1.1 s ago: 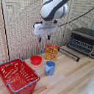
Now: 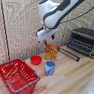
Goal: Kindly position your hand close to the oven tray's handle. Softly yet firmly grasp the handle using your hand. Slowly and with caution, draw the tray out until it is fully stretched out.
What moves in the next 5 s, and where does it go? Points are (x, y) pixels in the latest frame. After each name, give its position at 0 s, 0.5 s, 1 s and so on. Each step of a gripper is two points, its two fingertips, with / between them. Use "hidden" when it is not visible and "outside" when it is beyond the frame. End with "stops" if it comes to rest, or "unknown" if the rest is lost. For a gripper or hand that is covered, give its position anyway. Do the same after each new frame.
gripper: (53, 39)/(47, 43) (55, 36)/(49, 42) (58, 34)/(52, 40) (62, 34)/(57, 41) (68, 36)/(62, 43) (74, 35)/(69, 42) (78, 36)/(72, 42) (80, 38)/(75, 44) (82, 40)/(77, 45) (82, 41)/(77, 47) (83, 43)/(79, 46)

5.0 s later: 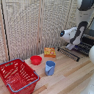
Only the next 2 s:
metal oven tray: (84, 43) (84, 43) (83, 44) (82, 44) (81, 44)
gripper: (83, 43)/(79, 46) (82, 43)/(81, 44) (79, 44)/(79, 44) (75, 45)/(75, 46) (74, 45)/(74, 46)

